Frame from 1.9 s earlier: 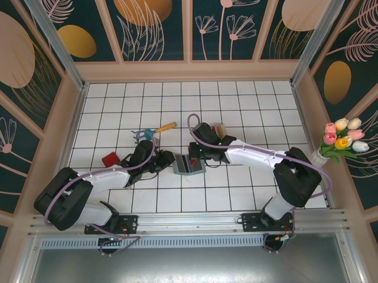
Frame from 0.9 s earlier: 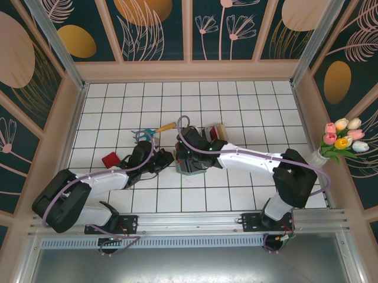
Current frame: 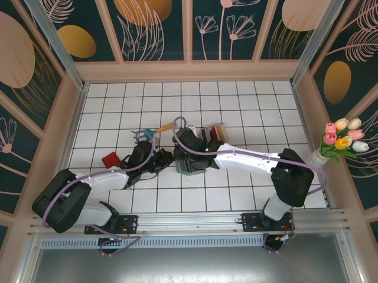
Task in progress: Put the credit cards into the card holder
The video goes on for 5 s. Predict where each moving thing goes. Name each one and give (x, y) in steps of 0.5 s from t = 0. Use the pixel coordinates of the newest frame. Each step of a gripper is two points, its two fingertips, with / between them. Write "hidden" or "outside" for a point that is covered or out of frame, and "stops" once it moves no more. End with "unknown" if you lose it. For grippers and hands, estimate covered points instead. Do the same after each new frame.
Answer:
red credit card: (177, 152) hidden hidden hidden (185, 157) (186, 160) (186, 163) (183, 164) (182, 164) (181, 166) (177, 166)
robot's left gripper: (174, 158)/(175, 157) (174, 158)/(175, 157) (174, 158)/(174, 158) (171, 161)/(171, 161) (169, 164)/(170, 163) stops
robot's right gripper: (180, 149)/(180, 149) (180, 151)/(180, 151) (187, 150)/(187, 150) (197, 151)/(197, 151) (191, 157)/(191, 157) (190, 159)/(190, 159) (188, 161)/(188, 161) (186, 162)/(186, 162) (185, 163)/(188, 163) (187, 164)/(188, 164) (180, 165)/(182, 165)

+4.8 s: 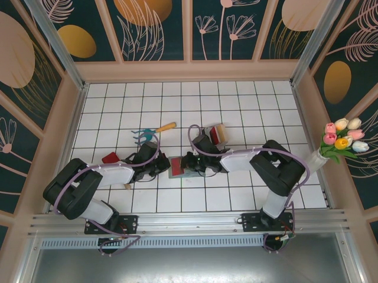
robot's left gripper: (169, 164)/(169, 164) (167, 162)/(168, 162) (162, 162)/(168, 160) (161, 158)/(169, 154) stops
robot's right gripper: (181, 165)/(183, 166) (185, 156)/(192, 157) (218, 127)/(227, 126) (221, 133)/(231, 131) (222, 132)/(232, 130) (223, 132)/(233, 130) (225, 131)/(234, 129) (228, 130)/(232, 129) (230, 128)/(230, 128) (224, 129)/(232, 127) (223, 130)/(229, 130)

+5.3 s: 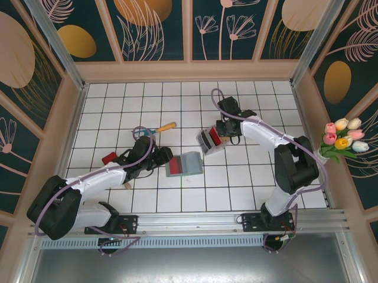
gold credit card with black stripe: (221, 134) (220, 135) (221, 135) (221, 134) (221, 132) (220, 129) (218, 126) (204, 126) (189, 129) (180, 140) (178, 149)
robot's left gripper: (162, 158)/(171, 154) (162, 158)/(171, 154) (162, 159)/(171, 154) (163, 159)/(172, 154) (163, 159)/(172, 154) (163, 159)/(172, 154) (165, 157)/(174, 152) (177, 140)/(183, 134) (183, 133)/(185, 130) (182, 133)/(182, 133) (174, 160)/(175, 159)
robot's right gripper: (222, 131)/(226, 131) (220, 128)/(229, 127) (221, 132)/(230, 130) (224, 131)/(230, 129) (227, 129)/(228, 129) (226, 127)/(227, 127) (224, 119)/(225, 119) (202, 122)/(202, 122) (195, 125)/(196, 125) (197, 129)/(199, 131) (202, 154)/(207, 155)

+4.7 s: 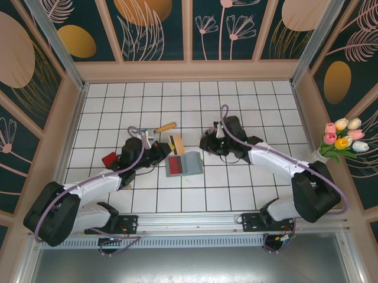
gold credit card with black stripe: (177, 144) (179, 152) (181, 161) (184, 162) (187, 162) (189, 162) stops
robot's left gripper: (173, 147)/(173, 147) (176, 163)/(176, 163) (177, 164)/(178, 164) (181, 164)/(181, 164) (183, 166)/(183, 165) (186, 163)/(187, 162) (184, 163)/(188, 160) (180, 163)/(183, 162) (180, 161)/(184, 159) (179, 160)/(184, 158) (183, 160)/(186, 158)
robot's right gripper: (200, 145)/(204, 146) (202, 156)/(207, 157) (203, 160)/(205, 160) stops

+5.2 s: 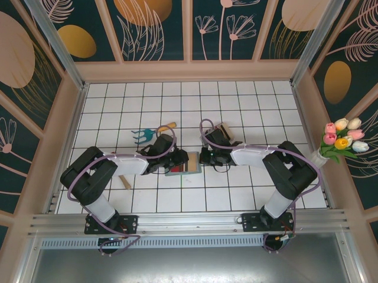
gold credit card with black stripe: (191, 163) (190, 163) (190, 163) (190, 163) (190, 163) (190, 163) (188, 163) (188, 163) (189, 162) (187, 163) (180, 164)
robot's left gripper: (184, 160)/(188, 158) (184, 161)/(189, 158) (172, 159)/(181, 156) (162, 165)/(175, 159) (165, 165)/(175, 161) (171, 159)/(177, 156) (174, 159)/(174, 159) (172, 159)/(173, 159) (172, 159)/(172, 159) (170, 160)/(171, 160) (168, 154)/(169, 154)
robot's right gripper: (202, 160)/(202, 160) (202, 160)/(202, 160) (203, 160)/(205, 160) (198, 158)/(205, 159) (196, 160)/(202, 161) (197, 160)/(202, 161) (197, 160)/(202, 160) (197, 159)/(204, 160) (199, 160)/(201, 160) (211, 157)/(214, 157) (200, 155)/(207, 155)

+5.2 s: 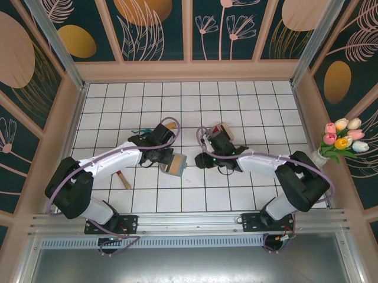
gold credit card with black stripe: (175, 165) (174, 165) (172, 166) (171, 164) stops
robot's right gripper: (197, 161)/(205, 159) (184, 173)/(189, 166) (181, 174)/(185, 167) (181, 171)/(181, 171) (189, 176)/(191, 173) (178, 171)/(181, 165) (176, 168)/(177, 166) (185, 173)/(185, 173) (179, 171)/(182, 165) (175, 166)/(176, 165) (179, 171)/(180, 171)

